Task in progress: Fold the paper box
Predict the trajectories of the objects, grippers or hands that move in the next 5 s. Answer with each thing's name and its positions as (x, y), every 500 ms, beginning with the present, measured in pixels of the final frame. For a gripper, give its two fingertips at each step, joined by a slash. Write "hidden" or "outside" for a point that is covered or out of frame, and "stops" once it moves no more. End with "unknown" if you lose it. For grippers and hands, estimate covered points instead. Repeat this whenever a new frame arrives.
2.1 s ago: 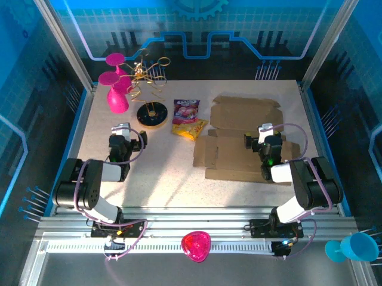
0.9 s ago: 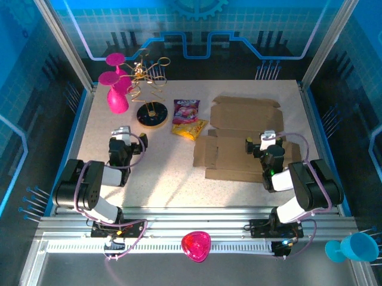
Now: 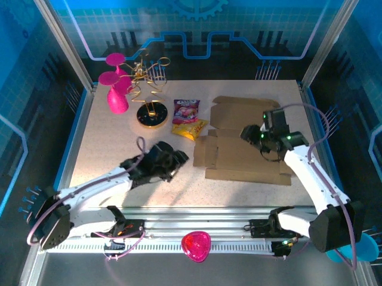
brown cardboard box: (246, 141) (246, 141) (247, 140) (251, 131) (249, 124) (248, 123) (248, 123) (269, 105) (268, 108) (239, 130) (228, 132)
robot's left gripper: (177, 170)/(186, 159) (198, 173)/(204, 163) (205, 166)/(207, 160) (209, 155)/(209, 155) (215, 144)/(215, 144) (213, 142)/(213, 142) (213, 142)/(213, 142) (204, 136)/(209, 124) (158, 126)/(165, 114) (151, 131)/(158, 119) (169, 114)/(175, 104)
robot's right gripper: (244, 134)/(253, 140) (242, 152)/(249, 161) (241, 149)/(247, 158) (247, 152)/(254, 164) (249, 156)/(250, 170) (252, 148)/(252, 157) (251, 147)/(250, 156) (261, 119)/(261, 120) (289, 78)/(289, 79) (233, 93)/(233, 93) (223, 97)/(223, 97)

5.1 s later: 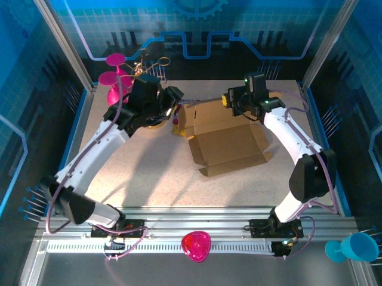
brown cardboard box: (226, 131) (226, 132) (225, 133) (225, 135) (225, 138) (223, 138) (222, 140) (222, 141) (222, 140) (222, 139) (224, 138)
robot's left gripper: (175, 106)/(181, 96) (191, 103)/(197, 94) (194, 107)/(201, 98) (197, 108)/(201, 103) (198, 110)/(203, 102) (198, 114)/(202, 106) (201, 108)/(201, 108) (197, 113)/(197, 113) (197, 113)/(197, 113) (197, 112)/(197, 112) (193, 116)/(198, 106)
robot's right gripper: (223, 99)/(223, 99) (224, 98)/(224, 99) (223, 98)/(223, 98) (223, 103)/(223, 103) (223, 104)/(223, 104) (222, 104)/(222, 105) (221, 107)/(221, 107) (226, 105)/(224, 111) (223, 105)/(222, 110) (221, 103)/(220, 106) (221, 105)/(221, 106)

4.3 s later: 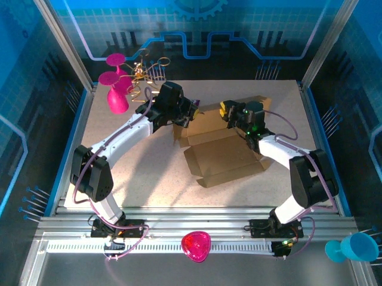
brown cardboard box: (221, 140) (223, 139) (225, 137) (222, 136) (221, 135) (220, 136) (220, 136) (221, 136) (230, 142) (233, 148) (234, 152)
robot's left gripper: (197, 112)/(197, 112) (197, 112)/(197, 112) (166, 112)/(169, 104) (170, 146)/(170, 143) (178, 139)/(179, 134) (187, 140)/(187, 133) (188, 142)/(190, 135) (185, 148)/(190, 141) (172, 152)/(180, 143) (164, 148)/(172, 140) (169, 133)/(179, 130)
robot's right gripper: (222, 103)/(221, 106) (220, 104)/(220, 104) (228, 102)/(228, 102) (229, 98)/(229, 98) (229, 99)/(229, 99) (229, 99)/(229, 99) (228, 101)/(228, 101) (227, 103)/(227, 104) (232, 107)/(232, 108) (234, 120)/(234, 120) (234, 120)/(234, 120)

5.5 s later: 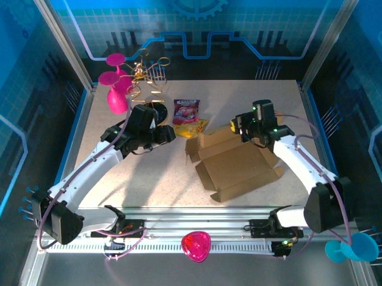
brown cardboard box: (235, 155) (227, 150) (225, 148) (229, 150) (242, 153) (251, 149) (253, 147) (255, 147) (256, 146) stops
robot's left gripper: (163, 140)/(173, 136) (162, 143)/(173, 139) (166, 136)/(178, 133) (173, 135)/(179, 134) (188, 138)/(189, 137) (191, 122)/(199, 116) (193, 116)/(197, 115) (198, 134)/(205, 134) (207, 131)/(214, 131) (210, 137)/(218, 139) (213, 134)/(221, 136)
robot's right gripper: (232, 124)/(232, 124) (220, 115)/(220, 115) (219, 112)/(219, 112) (219, 113)/(219, 113) (232, 118)/(232, 119) (252, 112)/(252, 112) (250, 112)/(250, 112) (248, 112)/(248, 112) (248, 110)/(248, 110) stops

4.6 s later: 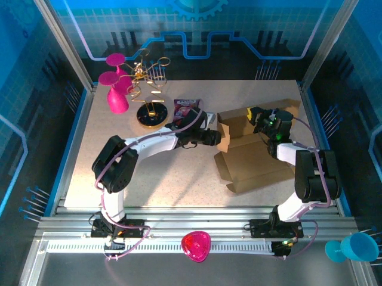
brown cardboard box: (258, 146) (257, 145) (256, 144) (255, 143) (256, 141) (256, 141) (256, 141) (255, 140) (251, 138) (242, 137) (230, 137)
robot's left gripper: (210, 137)/(219, 139) (213, 134)/(222, 136) (213, 132)/(221, 134) (214, 133)/(222, 135) (214, 129)/(223, 130) (216, 125)/(219, 126) (215, 125)/(216, 125) (213, 124)/(218, 124) (214, 123)/(215, 123) (203, 122)/(204, 122) (194, 113)/(195, 113)
robot's right gripper: (248, 109)/(248, 109) (249, 107)/(249, 108) (248, 111)/(248, 111) (247, 110)/(247, 110) (248, 109)/(247, 110) (248, 110)/(248, 110) (249, 109)/(249, 109) (248, 108)/(248, 108) (248, 106)/(247, 108) (265, 92)/(260, 107) (279, 93)/(283, 105)

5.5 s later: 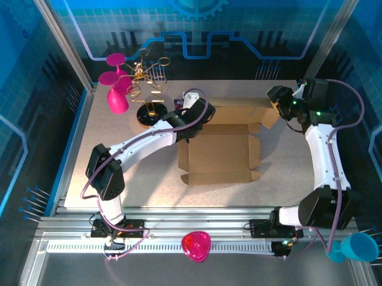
brown cardboard box: (222, 139) (221, 141) (222, 141) (222, 138) (222, 132) (222, 129) (222, 126) (221, 127) (220, 129) (220, 127) (214, 127)
robot's left gripper: (187, 115)/(188, 115) (186, 116)/(187, 116) (187, 117)/(188, 117) (186, 115)/(187, 115) (184, 111)/(185, 111) (184, 108)/(185, 108) (183, 106)/(184, 106) (185, 107)/(185, 107) (183, 107)/(184, 107) (182, 107)/(183, 107) (175, 107)/(176, 107)
robot's right gripper: (268, 94)/(274, 103) (262, 98)/(268, 107) (257, 100)/(263, 109) (257, 99)/(257, 99) (269, 93)/(270, 101) (263, 115)/(267, 123) (259, 115)/(261, 118) (251, 112)/(255, 116) (241, 115)/(247, 120) (242, 110)/(250, 116) (276, 94)/(283, 99)

